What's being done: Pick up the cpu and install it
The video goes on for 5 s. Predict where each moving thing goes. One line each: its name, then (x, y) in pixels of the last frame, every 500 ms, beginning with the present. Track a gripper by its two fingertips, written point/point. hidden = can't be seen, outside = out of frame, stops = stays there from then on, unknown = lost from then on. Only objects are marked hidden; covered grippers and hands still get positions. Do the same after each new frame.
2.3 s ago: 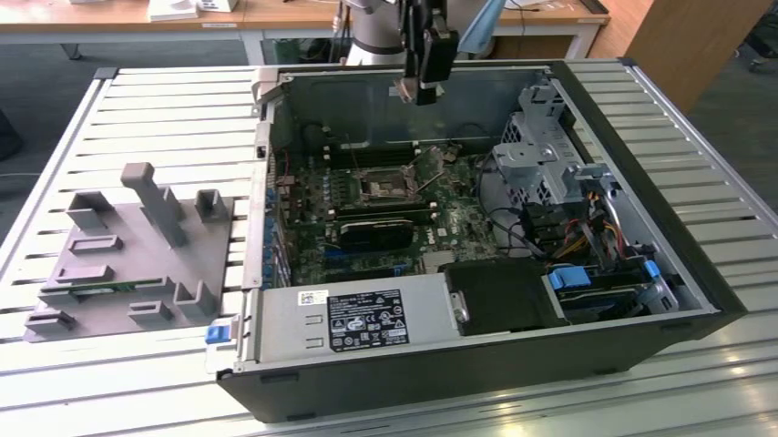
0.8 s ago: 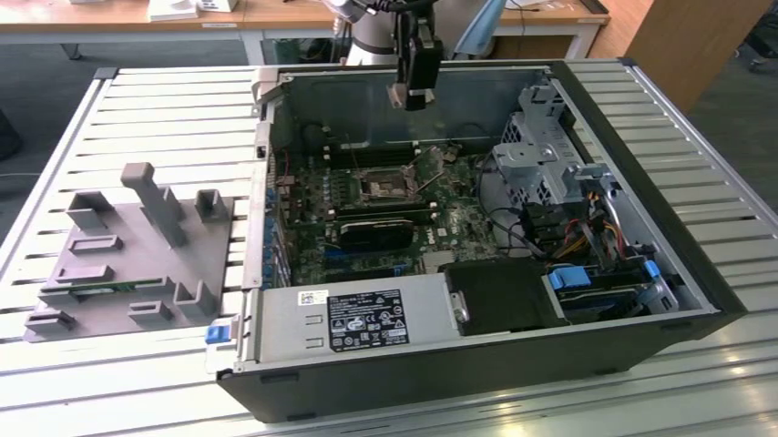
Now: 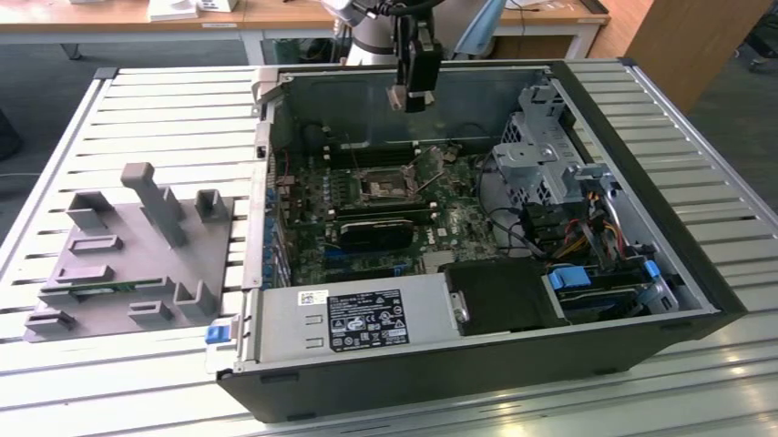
square silver CPU: (411, 97) (411, 99) (410, 102) (409, 104) (409, 106) (407, 110) (404, 115) (402, 120) (400, 124) (398, 129) (397, 133)
gripper: (414, 125)/(406, 102) (414, 126)/(406, 103) (413, 128)/(406, 105) (412, 131)/(405, 108) (412, 134)/(404, 110) (410, 137)/(403, 113) (407, 142)/(400, 118) (404, 147)/(397, 123) (402, 151)/(396, 128) (400, 156)/(394, 133) (399, 160)/(393, 137)

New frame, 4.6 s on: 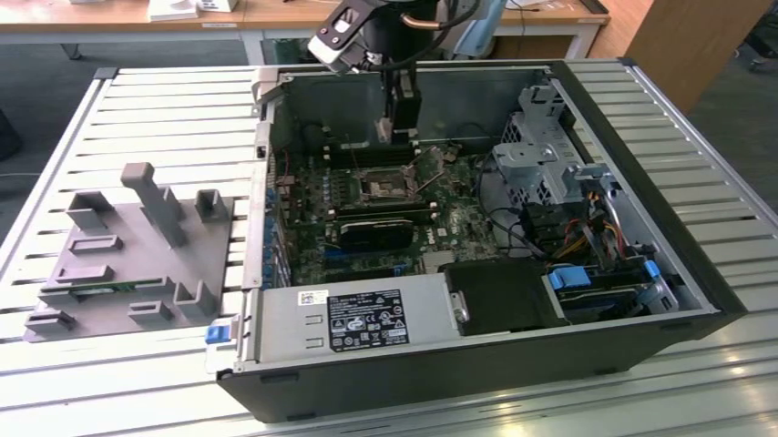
square silver CPU: (397, 130) (397, 134) (396, 136) (395, 139) (395, 144) (395, 149) stops
gripper: (399, 157)/(394, 134) (399, 161)/(393, 138) (399, 162)/(393, 139) (398, 164)/(393, 141) (398, 169)/(393, 146) (397, 173)/(392, 151) stops

